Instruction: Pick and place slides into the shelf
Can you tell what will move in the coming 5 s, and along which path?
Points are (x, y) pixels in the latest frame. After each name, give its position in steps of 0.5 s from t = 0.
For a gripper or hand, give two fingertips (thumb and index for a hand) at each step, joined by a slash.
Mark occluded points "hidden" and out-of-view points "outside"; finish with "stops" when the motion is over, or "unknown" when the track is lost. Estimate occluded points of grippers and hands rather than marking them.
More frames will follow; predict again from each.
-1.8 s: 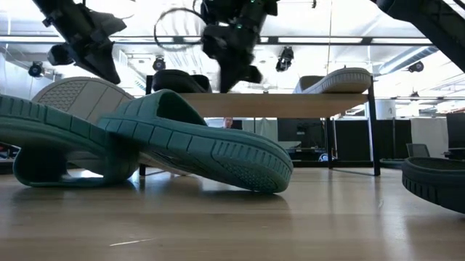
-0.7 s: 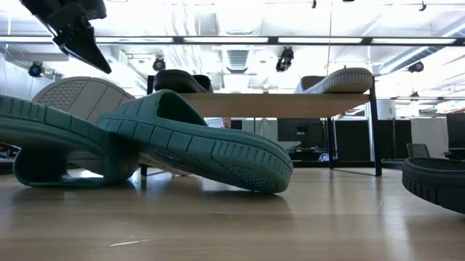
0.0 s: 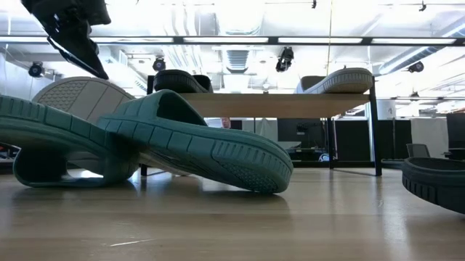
black slide sandal: (443, 184) (443, 184) (443, 180) (421, 120) (256, 28) (242, 62) (226, 82) (230, 75) (228, 73) (226, 76) (224, 80)
robot's left gripper: (106, 77)/(103, 70) (108, 84)/(105, 79) (109, 83)/(105, 78) (108, 82)/(104, 77) (112, 83)/(109, 78) (115, 78)/(114, 76) stops
robot's right gripper: outside outside outside (405, 103)/(402, 103) (252, 29)/(252, 29) (236, 75)/(236, 75) (222, 90)/(223, 87) (231, 78)/(233, 69) (228, 77)/(232, 71) (227, 77)/(231, 72) (230, 81)/(234, 78)

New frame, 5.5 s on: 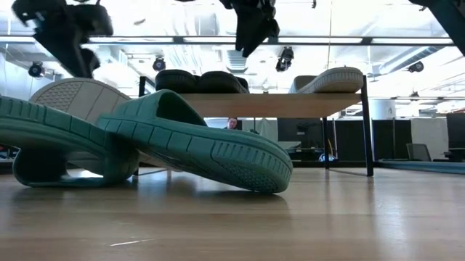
light grey slide sandal: (101, 122) (101, 121) (100, 122) (62, 100) (80, 1) (103, 9) (102, 3) (197, 14) (247, 14) (278, 10) (286, 9)
robot's left gripper: (93, 88)/(84, 78) (67, 84)/(63, 66) (74, 108)/(73, 94) (14, 74)/(12, 72) outside outside outside (151, 28)/(150, 28) (225, 28)/(224, 29) (238, 12)/(238, 14) (245, 11)/(244, 13)
robot's right gripper: (239, 49)/(244, 55) (236, 47)/(244, 52) (236, 38)/(245, 42) (247, 42)/(255, 46) (266, 17)/(270, 21) outside (285, 3)/(289, 6) outside/(285, 1) outside outside outside

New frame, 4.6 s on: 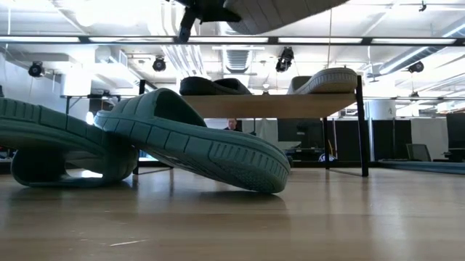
light grey slide sandal: (285, 9) (286, 9) (288, 9) (292, 10) (279, 34) (273, 59) (270, 76) (271, 77) (270, 75) (269, 78) (267, 81)
robot's left gripper: (238, 11)/(237, 13) (248, 9)/(247, 11) (241, 17)/(241, 20) (217, 24)/(218, 37) (179, 44)/(180, 52) (158, 55)/(161, 62) (158, 57)/(160, 65) (159, 58)/(161, 66) (184, 75)/(185, 84) (198, 75)/(199, 83) (204, 70)/(203, 76)
robot's right gripper: outside outside (286, 5)/(286, 5) (292, 9)/(292, 9) (284, 52)/(284, 52) (283, 81)/(283, 81) (284, 84)/(285, 83) (284, 80)/(290, 75) (284, 76)/(291, 71) (283, 76)/(289, 73) (285, 77)/(290, 75)

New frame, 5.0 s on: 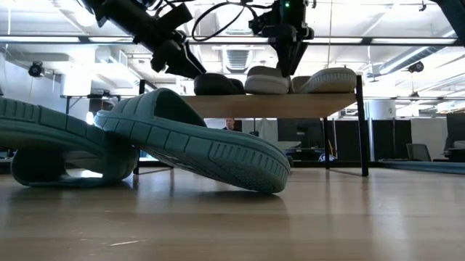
black slide sandal: (219, 85) (219, 85) (219, 85) (219, 85) (218, 84) (217, 82) (215, 79) (214, 78) stops
light grey slide sandal: (324, 82) (324, 82) (324, 82) (324, 82) (324, 81) (324, 80) (325, 79) (327, 76) (330, 73) stops
robot's left gripper: (204, 70)/(203, 76) (187, 59)/(186, 63) (160, 54)/(165, 50) (173, 88)/(180, 80) (183, 120)/(191, 111) (176, 123)/(184, 114) (178, 123)/(186, 113) (178, 115)/(186, 108) (185, 100)/(191, 89) (184, 117)/(190, 106) (192, 138)/(199, 126)
robot's right gripper: (285, 77)/(290, 75) (281, 46)/(289, 46) (272, 43)/(283, 48) (276, 74)/(287, 77) (310, 103)/(321, 103) (318, 127)/(329, 125) (310, 117)/(321, 118) (325, 117)/(338, 116) (273, 90)/(284, 95) (256, 77)/(266, 84) (262, 39)/(271, 47)

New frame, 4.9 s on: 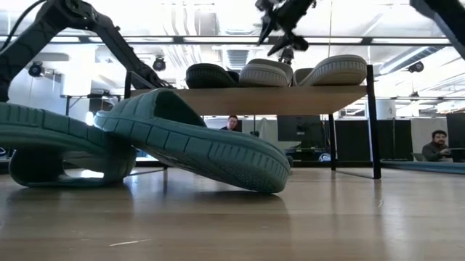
black slide sandal: (212, 77) (212, 77) (211, 75) (210, 75) (208, 75) (205, 75) (203, 75) stops
light grey slide sandal: (266, 73) (266, 73) (265, 72) (264, 72) (262, 73) (259, 73) stops
light grey slide sandal: (331, 72) (331, 72) (331, 70) (329, 71) (327, 72) (325, 72) stops
wooden shelf with black frame: (249, 113) (249, 113) (248, 112) (247, 112) (244, 112) (241, 112) (238, 112) stops
green slide sandal: (193, 143) (193, 143) (194, 141) (198, 143) (200, 145) stops
green slide sandal: (62, 146) (61, 149) (55, 165) (56, 156) (56, 151) (56, 149) (55, 148) (71, 160) (79, 166) (78, 164) (77, 163)
robot's left gripper: (194, 135)/(200, 122) (193, 144)/(200, 136) (202, 149)/(204, 141) (195, 152)/(199, 145) (173, 156)/(174, 153) (179, 149)/(179, 146) (185, 149)/(186, 146) (205, 148)/(206, 142) (205, 153)/(206, 148) (209, 158)/(209, 152) (213, 159)/(213, 154)
robot's right gripper: (258, 47)/(267, 56) outside/(286, 3) (294, 10)/(300, 19) (294, 11)/(300, 20) (296, 14)/(303, 23) (304, 24)/(312, 32) (306, 22)/(314, 31) (306, 23)/(314, 31) (307, 26)/(316, 33) stops

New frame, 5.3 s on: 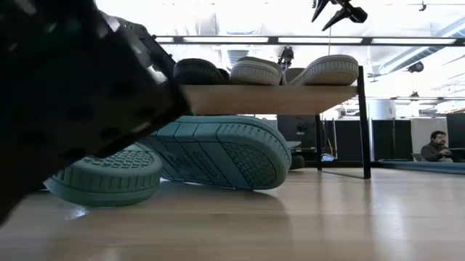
black slide sandal: (263, 159) (275, 161) (279, 162) hidden hidden hidden (193, 53) (145, 10) (83, 6) (42, 24) hidden
human hand: outside (135, 190)/(58, 42) (116, 194)/(73, 40) outside outside outside outside outside outside outside outside
robot's left gripper: (225, 159)/(224, 157) (242, 153)/(241, 152) (244, 152)/(244, 152) (225, 138)/(225, 138) (205, 126)/(205, 126) (194, 104)/(194, 104) (190, 38)/(190, 38) (122, 1)/(122, 1) outside (29, 8)/(29, 8) outside
robot's right gripper: (312, 24)/(321, 31) (312, 24)/(321, 31) (312, 24)/(321, 31) (312, 24)/(321, 31) (312, 24)/(321, 31) (312, 23)/(321, 31) (310, 22)/(319, 30) (305, 3)/(312, 15) outside outside outside

